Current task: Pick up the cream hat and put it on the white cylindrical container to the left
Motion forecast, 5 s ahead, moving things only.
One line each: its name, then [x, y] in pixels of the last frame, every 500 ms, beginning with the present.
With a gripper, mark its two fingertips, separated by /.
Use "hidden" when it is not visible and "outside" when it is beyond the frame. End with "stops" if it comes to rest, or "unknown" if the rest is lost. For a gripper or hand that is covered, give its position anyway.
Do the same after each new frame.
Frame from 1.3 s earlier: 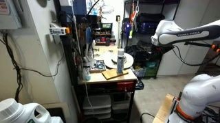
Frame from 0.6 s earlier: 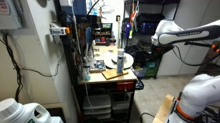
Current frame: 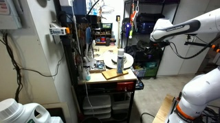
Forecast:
cream brimmed hat: [118, 60] [118, 60] [118, 60] [118, 60] [118, 60] [118, 60] [118, 60] [118, 60] [118, 58] [119, 54] [119, 49]
gripper: [151, 54]/[146, 56] [143, 53]/[138, 55] [142, 53]/[137, 55] [135, 56]/[130, 56] [130, 56]/[124, 56] [127, 56]/[123, 57] [125, 56]/[124, 56] [124, 55]/[124, 55] [123, 51]/[123, 51] [124, 46]/[124, 46] [123, 41]/[122, 41]

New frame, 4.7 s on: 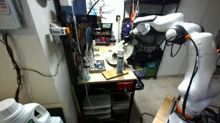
cream brimmed hat: [119, 53] [119, 47] [120, 46] [122, 45] [124, 43] [122, 47] [121, 52] [120, 56] [121, 58] stops
gripper: [123, 45]/[123, 44] [123, 39]/[123, 39] [125, 33]/[125, 32] [128, 32]/[128, 31] [130, 34]/[130, 34] [129, 37]/[129, 37] [126, 42]/[126, 42] [126, 47]/[126, 46] [127, 49]/[126, 44] [132, 48]/[129, 43] [144, 45]/[138, 41]

